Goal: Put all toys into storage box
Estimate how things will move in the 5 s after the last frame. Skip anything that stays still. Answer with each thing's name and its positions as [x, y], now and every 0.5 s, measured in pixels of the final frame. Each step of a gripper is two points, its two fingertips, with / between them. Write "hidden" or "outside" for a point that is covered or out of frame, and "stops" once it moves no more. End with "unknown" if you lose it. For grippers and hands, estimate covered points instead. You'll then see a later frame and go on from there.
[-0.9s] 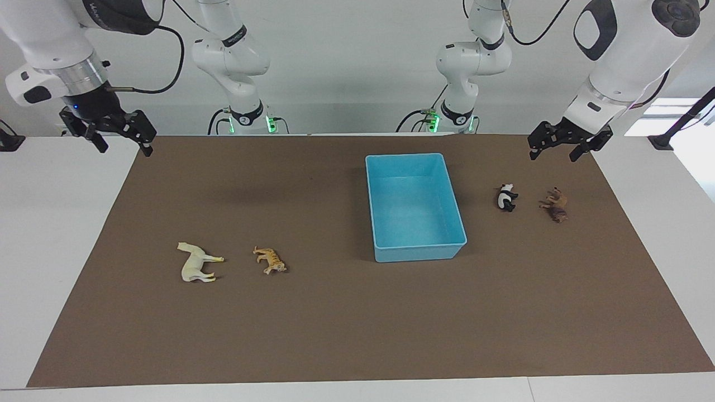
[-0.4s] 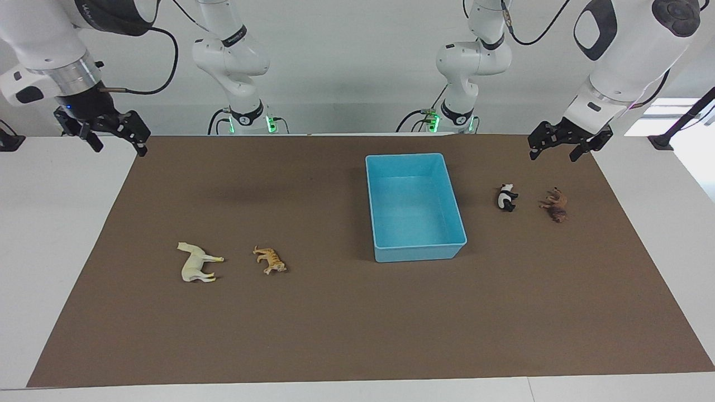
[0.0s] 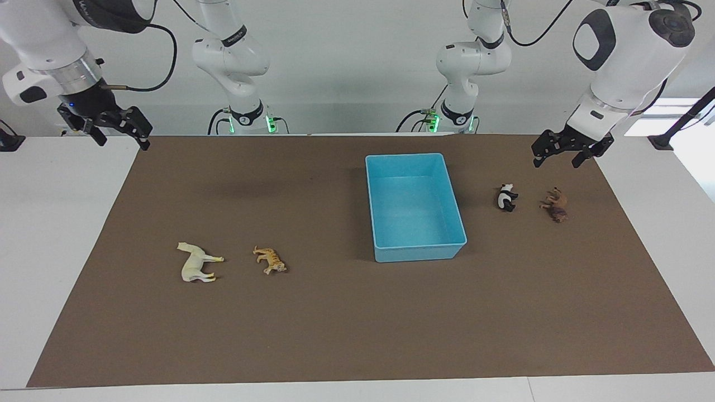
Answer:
orange toy tiger: [270, 260] [270, 260] [270, 260] [270, 260] [270, 260] [270, 260] [272, 260] [273, 259] [292, 238] [370, 203] [407, 214]
toy panda: [507, 198] [507, 198] [507, 198] [507, 198] [507, 198] [507, 200] [483, 199] [443, 201] [424, 203] stops
robot's left gripper: [538, 164]/[574, 164] [519, 185]/[551, 185] [504, 196]/[532, 197] [496, 197]/[523, 199] [494, 197]/[520, 199] [499, 199]/[515, 200] [491, 196]/[508, 193] [420, 202]/[436, 196] [426, 195]/[453, 184] [514, 193]/[543, 186] [556, 196]/[586, 192]
robot's right gripper: [104, 143]/[144, 148] [155, 175]/[196, 174] [216, 247]/[252, 236] [261, 261]/[289, 243] [258, 262]/[285, 244] [258, 263]/[284, 245] [264, 262]/[276, 255] [265, 261]/[275, 255] [276, 241]/[287, 236] [369, 187]/[380, 184] [404, 198]/[418, 195]

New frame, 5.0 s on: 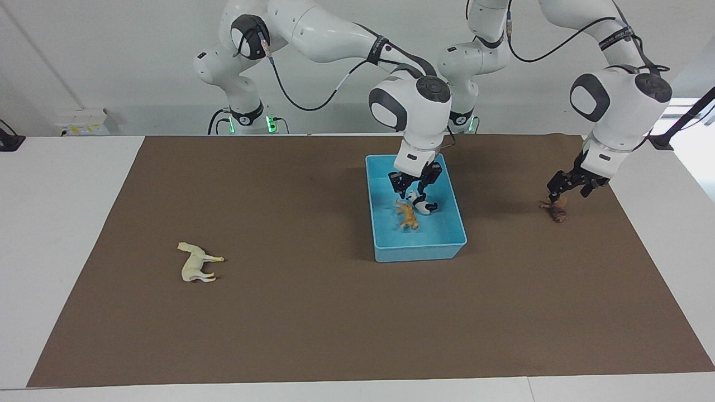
cream toy horse: [198, 264] [198, 264] [198, 264] [198, 264] [198, 264] [198, 264] [199, 264] [272, 236] [383, 194] [422, 203] [418, 213]
brown toy lion: [555, 204] [555, 204] [555, 204] [558, 205] [556, 201] [462, 198] [425, 213] [420, 217] stops
robot's left gripper: [554, 199]/[584, 195] [553, 207]/[582, 205] [550, 213]/[578, 211] [549, 219]/[567, 217] [551, 215]/[562, 213] [461, 214]/[472, 207] [429, 217]/[447, 204] [500, 173]/[530, 163] [525, 159]/[559, 154] stops
robot's right gripper: [403, 198]/[418, 194] [353, 199]/[386, 192] [243, 232]/[280, 228] [170, 249]/[205, 249] [167, 256]/[201, 256] [175, 266]/[207, 267] [186, 271]/[206, 271] [225, 252]/[240, 253] [376, 196]/[391, 196] [409, 210]/[424, 209] [370, 206]/[405, 208]

